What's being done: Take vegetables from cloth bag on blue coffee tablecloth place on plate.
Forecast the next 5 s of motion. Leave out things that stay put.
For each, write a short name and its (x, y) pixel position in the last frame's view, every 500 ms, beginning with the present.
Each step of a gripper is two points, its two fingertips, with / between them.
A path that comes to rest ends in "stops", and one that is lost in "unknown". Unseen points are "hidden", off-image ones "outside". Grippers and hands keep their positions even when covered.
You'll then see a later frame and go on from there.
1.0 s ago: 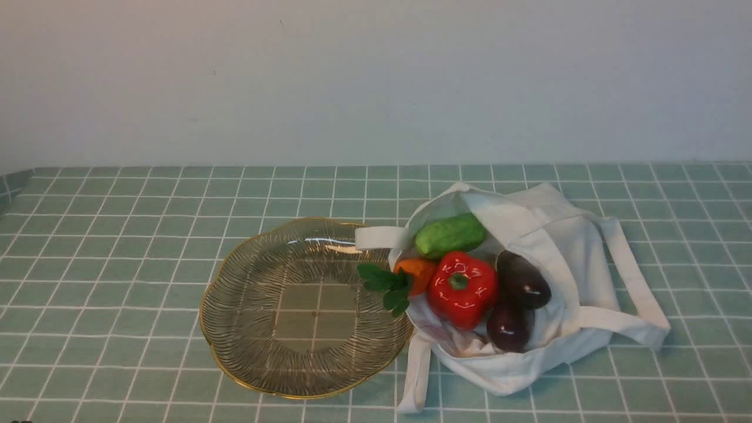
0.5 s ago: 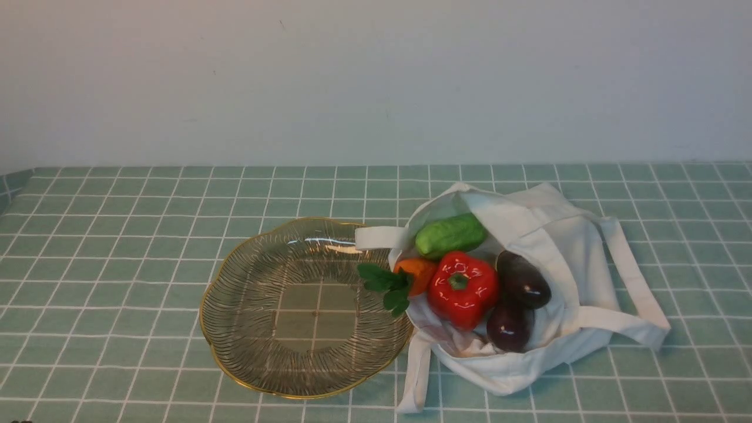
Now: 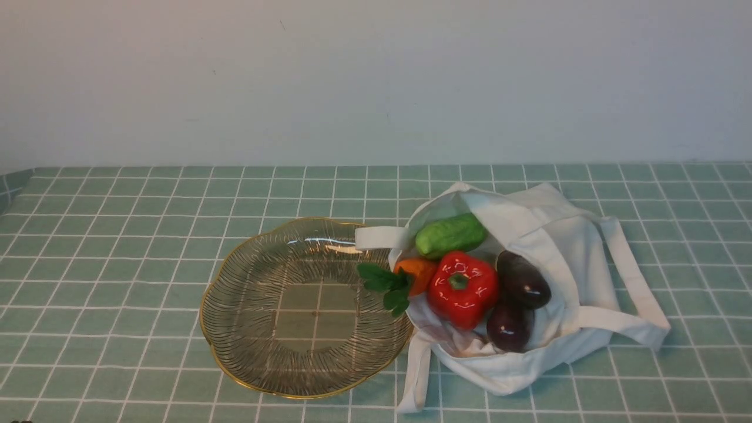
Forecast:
red bell pepper: (463, 289) (463, 289) (463, 289) (463, 289) (463, 289) (463, 289) (463, 290) (459, 263) (451, 217) (392, 197) (314, 260)
orange carrot with green leaves: (407, 280) (407, 280) (407, 280) (407, 280) (407, 280) (407, 280) (407, 280) (423, 291) (451, 309) (474, 324) (474, 324)
green cucumber: (450, 235) (450, 235) (450, 235) (450, 235) (450, 235) (450, 235) (450, 235) (454, 241) (459, 251) (464, 258) (464, 258)
robot's right gripper: outside outside outside outside (637, 290)/(639, 289) (462, 265)/(489, 242) (438, 289)/(485, 250) (448, 304)/(491, 265) (475, 262)/(518, 223) (374, 198)/(426, 172) (292, 272)/(342, 240)

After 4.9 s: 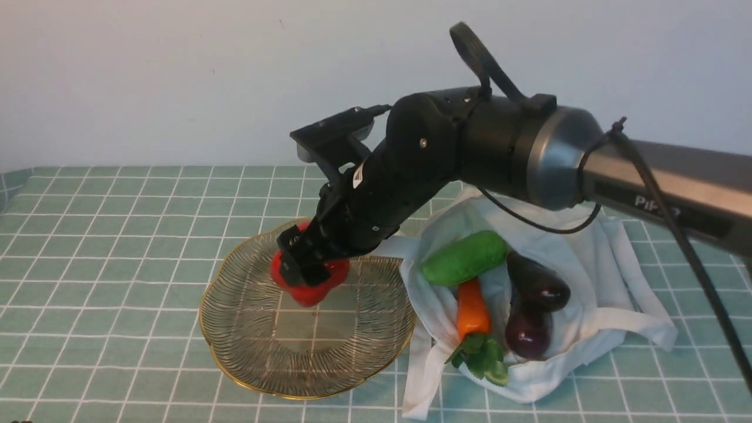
red bell pepper: (309, 263) (334, 246) (324, 278) (318, 297) stops
robot's right gripper: (288, 275)/(337, 244) (324, 195)/(371, 163) outside (640, 194)/(640, 194) (637, 186)/(637, 186) (636, 186)/(636, 186) outside outside outside stops

